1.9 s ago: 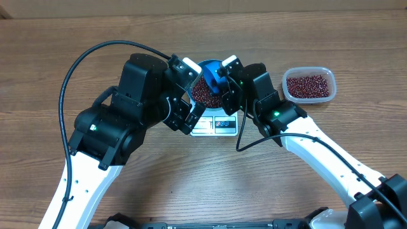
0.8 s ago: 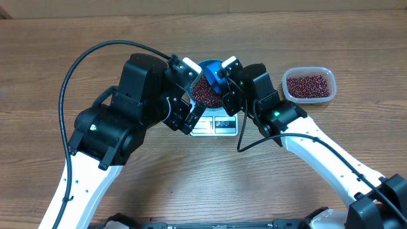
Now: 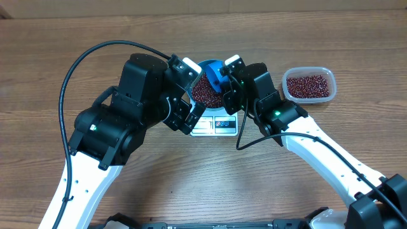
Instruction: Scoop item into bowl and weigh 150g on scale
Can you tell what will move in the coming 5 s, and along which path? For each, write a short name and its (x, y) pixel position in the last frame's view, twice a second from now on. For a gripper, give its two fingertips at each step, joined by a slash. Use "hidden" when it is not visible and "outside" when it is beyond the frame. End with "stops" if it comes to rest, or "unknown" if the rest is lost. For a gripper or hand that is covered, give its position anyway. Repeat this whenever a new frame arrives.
blue plastic scoop: (221, 81) (218, 80) (235, 68) (276, 67) (317, 65) (327, 71) (323, 83) (316, 88) (308, 92) (302, 94) (302, 94)
robot's right gripper: (224, 86)/(224, 86) (217, 83)/(217, 83) (237, 70)/(237, 70) (291, 71)/(291, 71) (316, 73)/(316, 73) (324, 74)/(324, 74) (317, 82)/(317, 82) (310, 81)/(311, 84) (304, 74)/(309, 96) (316, 73)/(328, 102) (330, 51)/(338, 83)

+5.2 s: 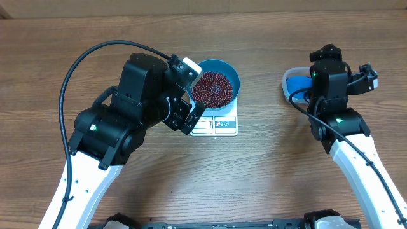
robot's right gripper: (327, 51)/(334, 82) (307, 68)/(310, 99) (304, 68)/(317, 97) (302, 95)/(336, 109) (314, 116)/(352, 121) (319, 97)/(359, 99) stops

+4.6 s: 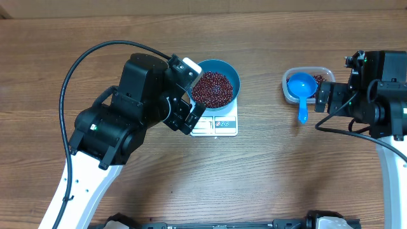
robot's left gripper: (170, 82)/(202, 105) (170, 82)/(202, 105) (170, 82)/(202, 105) (170, 83)/(202, 107) (170, 83)/(202, 107) (170, 83)/(202, 107) (171, 84)/(202, 107) (180, 89)/(208, 109) (186, 88)/(212, 106) (186, 89)/(213, 105) (187, 106)/(219, 113)

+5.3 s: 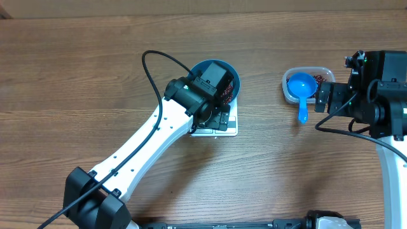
robot's left gripper: (186, 116)/(219, 120) (182, 116)/(216, 117) (174, 106)/(207, 108) (153, 82)/(189, 93) (107, 66)/(150, 78) (109, 106)/(149, 117) (107, 125)/(146, 127) (104, 133)/(139, 131) (110, 134)/(144, 134) stops

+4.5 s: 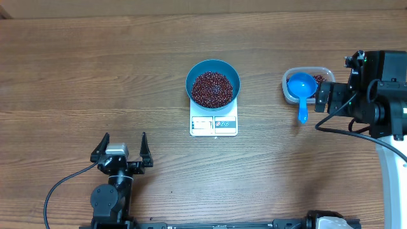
robot's right gripper: (319, 97)/(359, 99) (319, 97)/(359, 99) (319, 97)/(359, 99) (317, 75)/(356, 77) (306, 70)/(344, 67) (292, 114)/(327, 108) (290, 128)/(324, 122) (293, 129)/(329, 124) (289, 130)/(324, 124) stops

